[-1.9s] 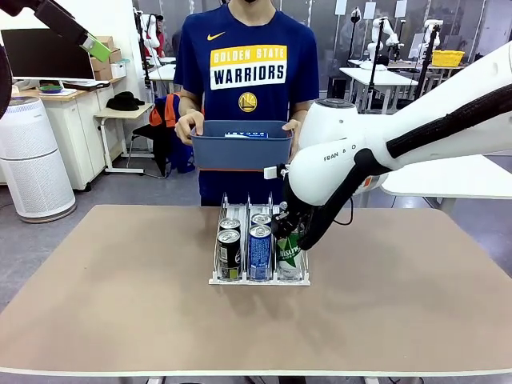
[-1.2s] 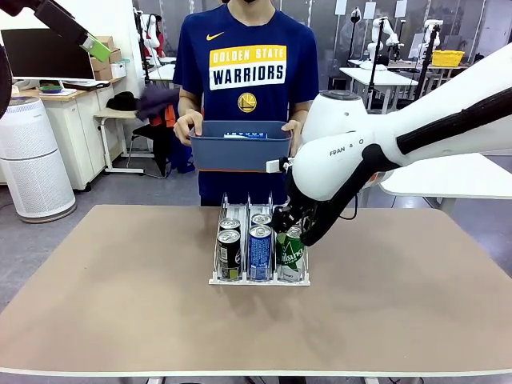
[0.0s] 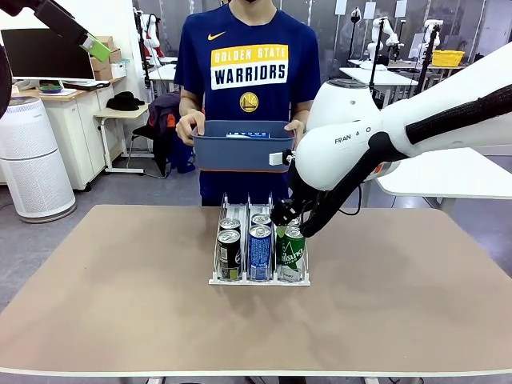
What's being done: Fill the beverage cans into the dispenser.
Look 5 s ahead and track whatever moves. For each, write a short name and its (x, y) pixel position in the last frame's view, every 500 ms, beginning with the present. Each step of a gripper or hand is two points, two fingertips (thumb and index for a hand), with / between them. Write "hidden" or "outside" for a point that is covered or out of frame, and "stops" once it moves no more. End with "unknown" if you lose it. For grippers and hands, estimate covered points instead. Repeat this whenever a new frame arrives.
blue drink can: (248, 138) (249, 139) (249, 139) (249, 139) (249, 138) (248, 139) (247, 139) (244, 136) (234, 118) (192, 66) (152, 82)
hand on the left: (201, 134)/(192, 143) (202, 134)/(194, 144) (202, 134)/(194, 144) (202, 134)/(194, 144) (202, 134)/(194, 143) (202, 134)/(194, 144) (201, 135)/(193, 145) (238, 121)/(231, 132) (233, 110)/(227, 120) (187, 70)/(195, 86) (174, 84)/(154, 101)
robot's right gripper: (309, 224)/(279, 232) (310, 200)/(282, 209) (337, 133)/(312, 140) (355, 77)/(332, 76) (369, 54)/(348, 50) (365, 55)/(343, 50) (365, 51)/(344, 47) (367, 37)/(344, 32) stops

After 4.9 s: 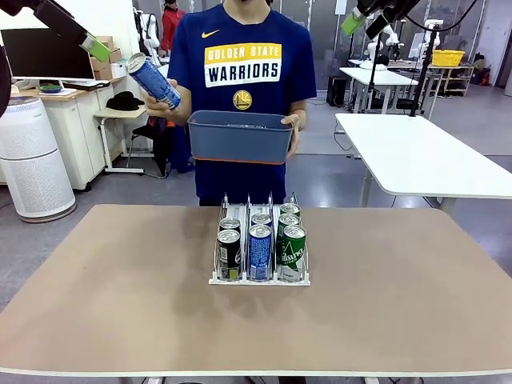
black soda can: (246, 133) hidden hidden hidden (257, 137) stops
blue-gray plastic bin: (240, 137) (238, 137) (244, 137) (248, 139) (251, 141) stops
hand on the left: (175, 83)/(156, 101) (168, 86)/(148, 104) (173, 88)/(153, 107) (176, 89)/(156, 109) (179, 91)/(159, 110) (179, 92)/(158, 111) (179, 91)/(158, 111) (180, 91)/(160, 110) (181, 89)/(160, 108) (181, 88)/(158, 106) (178, 86)/(156, 104)
hand on the right: (282, 122)/(291, 146) (279, 120)/(289, 145) (285, 119)/(296, 144) (289, 122)/(300, 147) (293, 125)/(303, 150) stops
robot's left gripper: (107, 58)/(96, 46) (107, 58)/(96, 46) (107, 58)/(96, 46) (107, 58)/(96, 46) (107, 58)/(96, 46) (114, 73)/(102, 54) (129, 84)/(116, 66) (130, 83)/(118, 65) (141, 83)/(127, 66) (149, 80)/(137, 62) (154, 81)/(143, 64)

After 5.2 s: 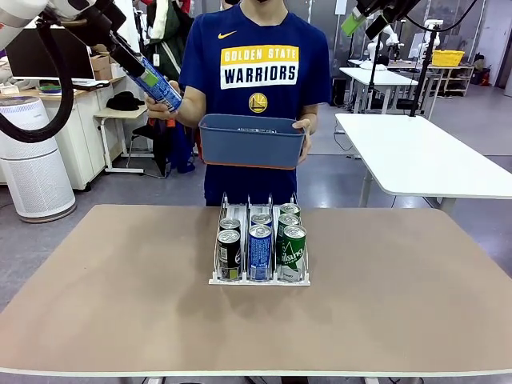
robot's left gripper: (154, 84)/(144, 67) (154, 83)/(144, 66) (154, 83)/(145, 68) (156, 84)/(147, 68) (152, 85)/(143, 70) (151, 82)/(149, 78) (152, 86)/(146, 75) (152, 89)/(143, 75) (150, 91)/(140, 77) (149, 88)/(147, 85) (149, 87)/(146, 83)

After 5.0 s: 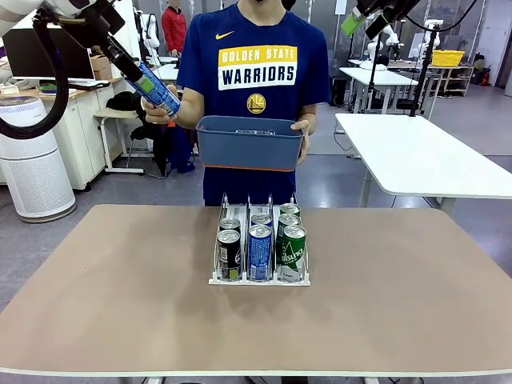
blue drink can: (153, 87) (153, 86) (154, 87) (154, 87) (154, 87) (154, 87) (154, 88) (154, 89) (162, 101) (169, 129) (169, 130)
black soda can: (255, 138) (254, 138) (254, 137) (253, 137) (250, 136) (244, 136) (248, 136) (257, 135) stops
hand on the left: (174, 88)/(154, 107) (174, 87)/(154, 106) (174, 88)/(154, 107) (174, 88)/(154, 107) (175, 88)/(154, 107) (174, 87)/(154, 107) (170, 76)/(127, 109) (198, 103)/(176, 133) (212, 118)/(203, 144) stops
hand on the right: (291, 127)/(302, 151) (290, 128)/(301, 151) (290, 127)/(301, 151) (289, 125)/(299, 150) (286, 124)/(297, 149) (282, 122)/(294, 147) (287, 123)/(298, 147) (295, 122)/(306, 147) stops
robot's left gripper: (149, 87)/(146, 83) (150, 88)/(143, 78) (151, 89)/(144, 80) (151, 89)/(144, 80) (151, 89)/(144, 80) (151, 89)/(144, 80) (151, 89)/(144, 80) (151, 89)/(144, 80) (160, 100)/(152, 90) (172, 128)/(163, 116) (172, 130)/(163, 119)

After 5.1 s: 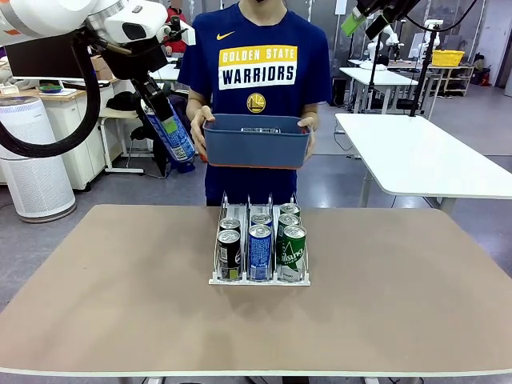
blue drink can: (169, 130) (205, 160) (252, 201) (255, 206) (265, 230) (268, 249) (260, 249) (258, 245) (256, 237) (258, 240) (260, 248)
robot's left gripper: (172, 131)/(164, 120) (223, 156)/(210, 145) (258, 199)/(245, 187) (262, 206)/(249, 194) (275, 232)/(263, 220) (275, 248)/(264, 236) (268, 250)/(256, 238) (265, 244)/(252, 233) (261, 235)/(249, 225) (264, 238)/(251, 227) (269, 251)/(257, 240)

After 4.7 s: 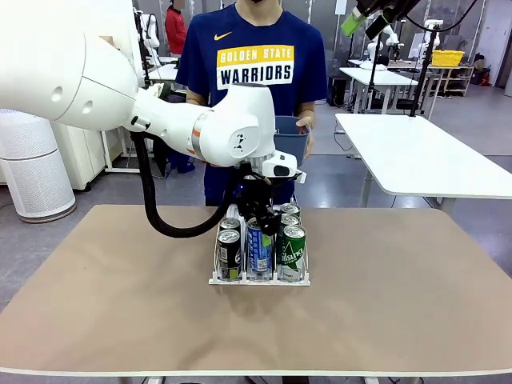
black soda can: (260, 137) hidden hidden hidden hidden hidden (259, 136) (257, 136) (246, 116) (228, 84) (206, 55)
hand on the left: (213, 120)/(205, 150) (213, 120)/(205, 150) (213, 120)/(205, 150) (213, 120)/(205, 150) (213, 121)/(205, 150) (213, 121)/(204, 150) (215, 121)/(196, 143) (236, 124)/(220, 134) (239, 111)/(235, 118) (222, 87)/(227, 96) (200, 65)/(214, 76)
robot's left gripper: (266, 244)/(253, 234) (269, 251)/(255, 239) (273, 243)/(253, 227) (276, 235)/(253, 218) (275, 237)/(252, 221) (266, 211)/(245, 196) (207, 142)/(192, 127) (174, 79)/(161, 63) (168, 52)/(154, 35) stops

